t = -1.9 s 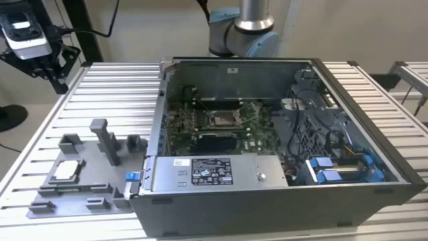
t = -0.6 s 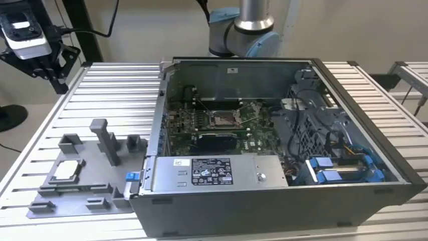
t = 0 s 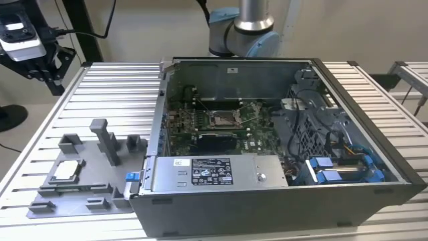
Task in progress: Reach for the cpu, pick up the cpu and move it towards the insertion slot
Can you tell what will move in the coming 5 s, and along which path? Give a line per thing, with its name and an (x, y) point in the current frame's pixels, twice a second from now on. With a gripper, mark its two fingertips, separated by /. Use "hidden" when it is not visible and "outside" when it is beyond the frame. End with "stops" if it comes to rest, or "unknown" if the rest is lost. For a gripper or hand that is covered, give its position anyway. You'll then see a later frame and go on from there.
gripper: (64, 92)/(64, 92) (58, 96)/(58, 96) (51, 101)/(51, 101) (46, 106)/(46, 106) (43, 109)/(43, 109) (42, 109)/(42, 109) (63, 103)/(13, 105) stops

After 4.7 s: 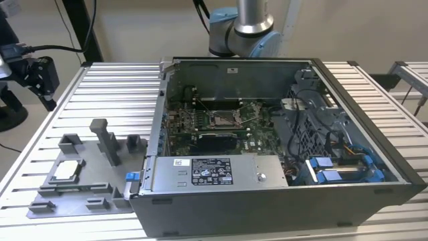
gripper: (63, 103)/(13, 105) (64, 105)/(15, 107) (66, 108)/(18, 110) (67, 111)/(20, 113) (69, 114)/(22, 116) (71, 117)/(25, 119) (72, 119)/(26, 121) (73, 122)/(28, 124) (75, 124)/(30, 126) (76, 127)/(33, 129) (78, 130)/(35, 132)

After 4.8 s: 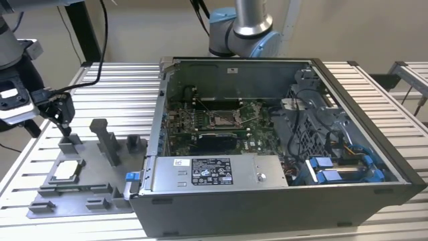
gripper: (77, 129)/(34, 131) (79, 131)/(36, 134) (80, 134)/(38, 136) (81, 136)/(39, 139) (82, 138)/(41, 140) (83, 139)/(42, 142) (85, 142)/(44, 144) (86, 144)/(46, 146) (87, 146)/(47, 148) (88, 148)/(49, 150) (89, 150)/(50, 153)

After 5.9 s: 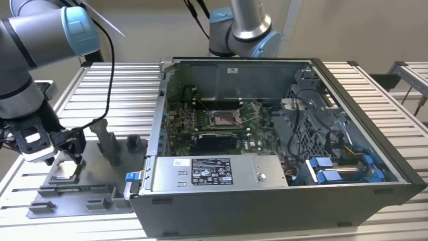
gripper: (88, 157)/(49, 159) (88, 159)/(48, 162) (87, 162)/(48, 165) (88, 164)/(49, 166) (89, 165)/(50, 167) (88, 165)/(50, 167) (89, 165)/(50, 168) (89, 166)/(51, 168) (89, 166)/(51, 168) (73, 170)/(73, 170) (73, 170)/(73, 170)

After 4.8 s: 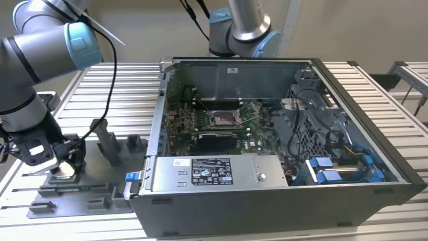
silver square CPU: (66, 170) (65, 169) (63, 166) (58, 161) (54, 155) (49, 150) (43, 143) (38, 137) (33, 130) (27, 124) (19, 114)
gripper: (73, 170)/(73, 170) (73, 170)/(73, 170) (72, 168)/(72, 168) (69, 164)/(69, 164) (64, 158)/(64, 158) (60, 152)/(60, 152) (55, 146)/(55, 146) (50, 138)/(50, 138) (44, 131)/(44, 131) (38, 122)/(38, 122) (31, 114)/(31, 114)

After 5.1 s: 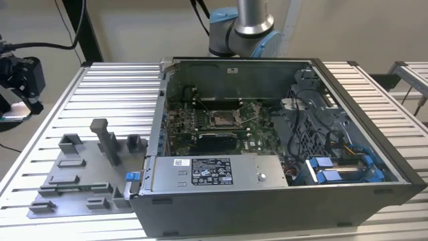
silver square CPU: (17, 112) (13, 107) (12, 104) (14, 104) (29, 103) (44, 103) (59, 102) (72, 102) (84, 102) (97, 101) (105, 101)
gripper: (30, 112)/(30, 112) (24, 104)/(24, 104) (24, 104)/(24, 104) (28, 104)/(28, 104) (42, 103)/(42, 103) (55, 103)/(55, 103) (69, 103)/(69, 103) (82, 102)/(82, 102) (95, 102)/(95, 102) (107, 102)/(107, 102) (120, 101)/(120, 101)

